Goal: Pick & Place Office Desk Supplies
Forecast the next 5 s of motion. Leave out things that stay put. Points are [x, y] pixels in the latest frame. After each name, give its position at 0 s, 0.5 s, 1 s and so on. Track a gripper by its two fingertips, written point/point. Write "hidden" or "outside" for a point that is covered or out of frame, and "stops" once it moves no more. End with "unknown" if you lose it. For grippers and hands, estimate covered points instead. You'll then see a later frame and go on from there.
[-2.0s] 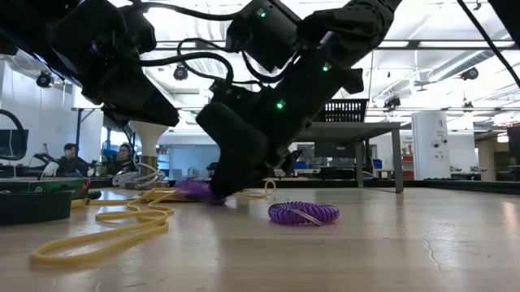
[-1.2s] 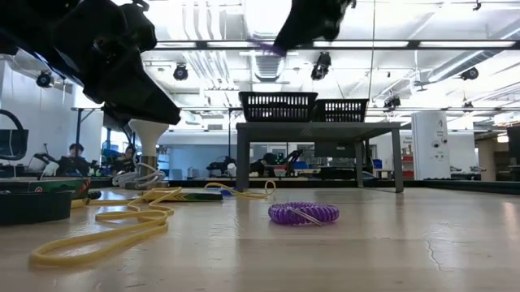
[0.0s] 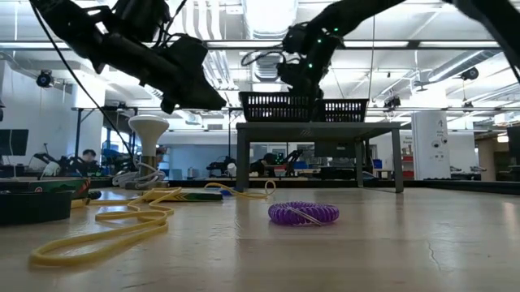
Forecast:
black spiral wrist coil: [84, 195] [84, 195] [84, 195] [84, 195] [84, 195] [92, 195] [116, 172] [176, 101] [235, 31] [268, 62] [269, 92]
robot's left gripper: [222, 107]/[226, 104] [223, 106]/[227, 103] [220, 72]/[220, 65] [148, 112]/[143, 103] [88, 186]/[93, 185] [91, 186]/[95, 186] [107, 197]/[103, 200] [117, 188]/[116, 188] [239, 30]/[239, 29] [267, 77]/[268, 78] [269, 99]/[270, 99]
robot's right gripper: [290, 119]/[290, 119] [289, 106]/[292, 107] [280, 52]/[282, 56] [295, 54]/[293, 60] [268, 83]/[268, 87] [267, 84]/[267, 88] [266, 82]/[266, 85] [312, 40]/[311, 45] [347, 41]/[347, 44] [337, 51]/[338, 54] [321, 71]/[324, 72]

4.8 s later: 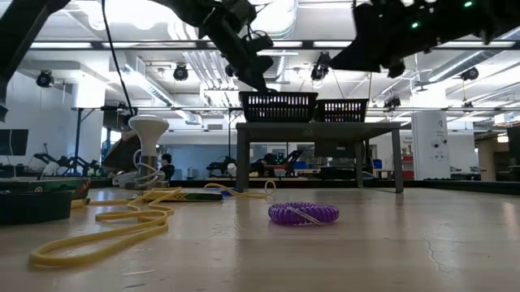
yellow Crayola crayon box: [180, 195] [180, 195] [180, 195] [180, 195] [180, 195] [180, 195] [180, 195] [282, 201] [309, 202] stops
long yellow rubber band: [153, 202] [153, 202] [153, 202] [153, 202] [153, 202] [153, 202] [153, 202] [203, 205] [216, 206] stops
robot's left gripper: [266, 92]/[267, 93] [272, 100]/[273, 101] [270, 111]/[273, 112] [268, 74]/[274, 72] [242, 40]/[243, 32] [158, 134]/[161, 128] [178, 181]/[178, 181] [293, 180]/[293, 180] [239, 175]/[239, 175] [243, 191]/[242, 191] [253, 213]/[252, 213]
robot's right gripper: [328, 66]/[331, 67] [318, 41]/[320, 42] [320, 37]/[322, 37] [316, 47]/[318, 47] [304, 56]/[305, 59] [284, 101]/[285, 104] outside outside [369, 89]/[370, 94] [347, 142]/[354, 163] [325, 187]/[336, 208]

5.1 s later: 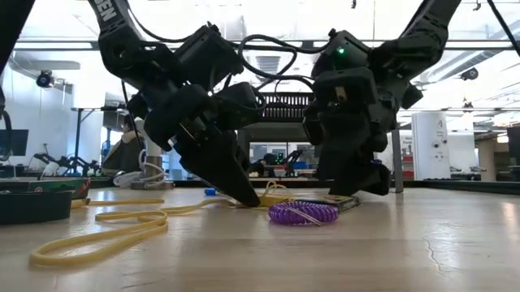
yellow Crayola crayon box: [310, 202] [302, 195] [301, 189] [306, 188] [312, 150] [323, 70] [320, 11] [317, 8] [317, 13] [321, 23] [330, 39]
robot's left gripper: [253, 213]/[253, 213] [255, 214]/[255, 213] [258, 212]/[258, 212] [266, 207]/[266, 207] [261, 180]/[261, 180] [270, 89]/[270, 88] [296, 17]/outside [300, 16]/outside [301, 9]/[302, 2] [311, 12]/outside [308, 15]/[308, 3]
robot's right gripper: [321, 187]/[331, 210] [306, 164]/[315, 190] [296, 129]/[304, 160] [302, 173]/[315, 193] [310, 172]/[311, 174] [333, 72]/[334, 75] [326, 10]/[327, 14] [324, 3]/[324, 7] [323, 4]/[323, 10] [323, 5]/[323, 10] [324, 12]/[324, 15]

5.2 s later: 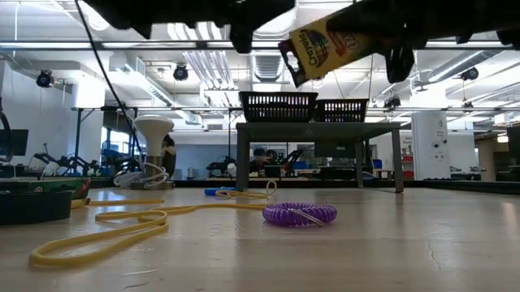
yellow Crayola crayon box: [333, 45] hidden hidden hidden [254, 81] [251, 88] [258, 96] [301, 31] [327, 58] [333, 92] [335, 103]
robot's left gripper: [294, 4]/outside outside outside outside [238, 84]/[238, 82] [236, 83]/[235, 82] [236, 84]/[234, 81] [242, 77]/[231, 61] [264, 29]/[253, 7] stops
robot's right gripper: [327, 27]/[327, 30] outside outside outside [324, 19]/[323, 37] [255, 55]/[256, 69] [244, 67]/[244, 68] outside [326, 54]/[326, 55] [329, 83]/[329, 84] [329, 93]/[329, 95]

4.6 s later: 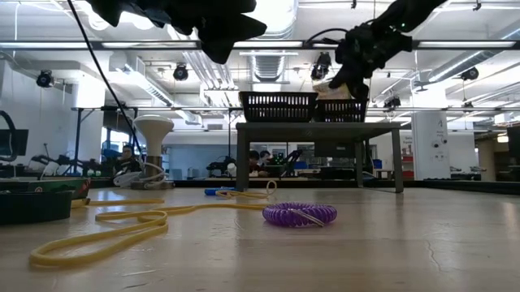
purple spiral coil with key ring: [300, 214] [300, 214] [300, 214] [300, 214] [300, 214] [300, 214] [300, 214] [304, 215] [317, 166] [314, 107] [292, 49]
yellow Crayola crayon box: [334, 97] [336, 105] [337, 111] [337, 111] hidden hidden hidden hidden hidden hidden hidden
robot's left gripper: [265, 29]/[254, 7] [265, 29]/[254, 7] [265, 29]/[254, 7] [265, 29]/[254, 8] [263, 35]/[254, 14] [175, 93]/[170, 79] [188, 101]/[185, 81] [193, 101]/[191, 83] [190, 106]/[189, 90] [192, 103]/[190, 87] [209, 81]/[212, 71]
robot's right gripper: [329, 87]/[329, 88] [330, 92]/[330, 94] [332, 99]/[334, 106] [328, 102]/[329, 106] [317, 70]/[318, 73] [326, 21]/[322, 29] [321, 126]/[304, 140] [289, 197]/[271, 200] [329, 215]/[326, 215] [291, 58]/[291, 59] [287, 66]/[287, 66]

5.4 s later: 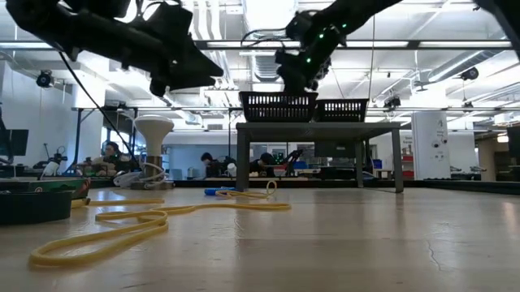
yellow and green crayon box: [42, 190] [42, 190] [42, 190] [42, 190] [42, 190] [42, 190] [42, 190] [42, 190] [42, 191] [42, 192] [155, 138]
robot's left gripper: [216, 81]/[223, 73] [219, 81]/[225, 70] [171, 110]/[174, 105] [172, 108]/[175, 108] [179, 98]/[186, 98] [180, 93]/[187, 93] [125, 66]/[131, 52] [65, 123]/[78, 111] [44, 183]/[61, 177] [52, 207]/[63, 204] [150, 85]/[150, 85]
robot's right gripper: [280, 108]/[280, 108] [272, 111]/[275, 111] [270, 60]/[271, 62] [274, 60]/[274, 61] [280, 60]/[282, 60] [281, 68]/[282, 67] [308, 28]/[308, 30] [334, 6]/[333, 9] [325, 9]/[324, 12] [325, 9]/[324, 12] [331, 13]/[328, 17]

